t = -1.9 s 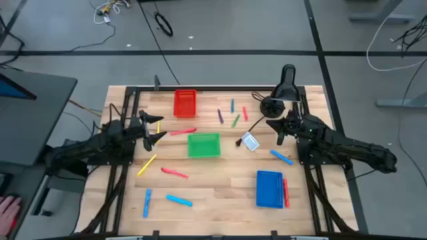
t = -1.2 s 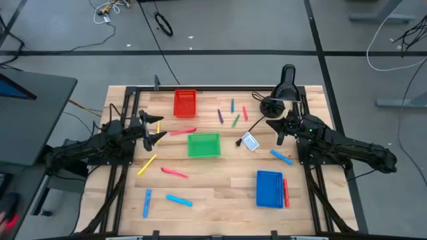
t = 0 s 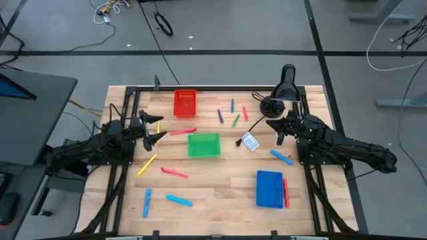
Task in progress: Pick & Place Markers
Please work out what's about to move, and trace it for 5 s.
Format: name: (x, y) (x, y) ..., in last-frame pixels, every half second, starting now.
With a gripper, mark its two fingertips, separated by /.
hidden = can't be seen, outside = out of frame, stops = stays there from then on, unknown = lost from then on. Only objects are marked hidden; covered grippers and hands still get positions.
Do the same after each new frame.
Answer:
robot's left gripper: (164, 118)/(167, 132) (164, 118)/(167, 132) (164, 118)/(167, 132) (164, 118)/(167, 132) (164, 118)/(167, 132) (164, 117)/(167, 131) (161, 114)/(164, 128) (154, 106)/(158, 121) (157, 105)/(159, 122) (165, 118)/(162, 138) (175, 139)/(166, 161)

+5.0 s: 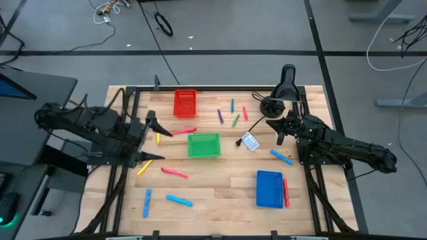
robot's left gripper: (175, 139)/(166, 161) (182, 155)/(172, 177) (177, 165)/(165, 185) (177, 171)/(168, 191) (173, 180)/(164, 200) (174, 181)/(168, 200) (175, 185)/(169, 203) (178, 190)/(172, 207) (182, 195)/(175, 211) (182, 198)/(175, 215) (181, 201)/(176, 212)

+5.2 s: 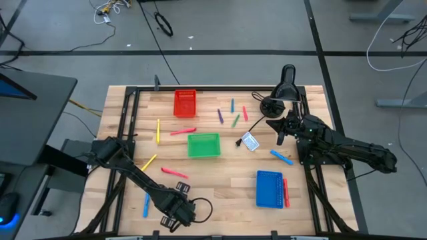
blue marker: hidden hidden hidden hidden (169, 175) (192, 151) (200, 133) (201, 132) (204, 134) (205, 137) (205, 141)
robot's left gripper: (180, 202)/(177, 210) (178, 202)/(177, 205) (172, 192)/(171, 195) (160, 181)/(159, 185) (174, 172)/(173, 175) (195, 148)/(196, 151) (201, 132)/(202, 134) (201, 130)/(202, 133) (206, 133)/(206, 135) (207, 137)/(207, 140) (207, 142)/(207, 144)

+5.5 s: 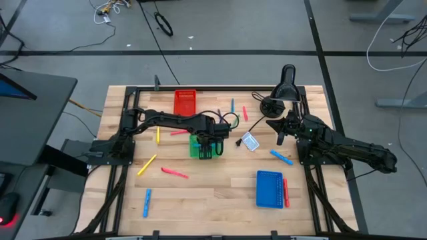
robot's left gripper: (206, 140)/(206, 149) (205, 140)/(206, 151) (204, 135)/(205, 146) (197, 135)/(198, 147) (193, 139)/(194, 151) (188, 157)/(184, 169) (174, 180)/(164, 191) (154, 202)/(139, 206) (142, 207)/(128, 207) (139, 194)/(125, 193) (144, 191)/(131, 191)

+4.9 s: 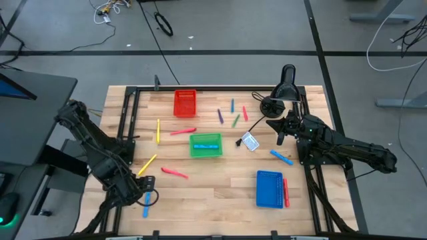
blue marker: (147, 203) (147, 203) (147, 203) (147, 203) (147, 203) (147, 204) (150, 204) (152, 199) (151, 189) (152, 182) (166, 166)
robot's left gripper: (143, 191)/(130, 190) (147, 192)/(135, 192) (149, 193)/(137, 193) (152, 194)/(140, 194) (151, 195)/(143, 195) (147, 198)/(143, 197) (151, 196)/(148, 197) (149, 192)/(147, 195) (143, 184)/(142, 187) (143, 183)/(143, 186) (157, 165)/(158, 169)

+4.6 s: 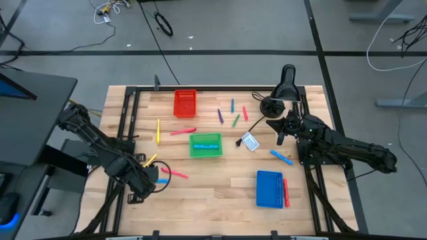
blue marker: (153, 181) (170, 162) (190, 143) (202, 132) (203, 136) (204, 139) (204, 141) hidden hidden hidden hidden
robot's left gripper: (144, 181)/(143, 184) (162, 161)/(162, 164) (181, 142)/(182, 145) (192, 132)/(193, 135) (195, 137)/(196, 140) (197, 145)/(198, 148) (198, 147)/(198, 150) (199, 147)/(200, 154) (199, 145)/(200, 155) (206, 142)/(207, 152) (211, 138)/(212, 148)

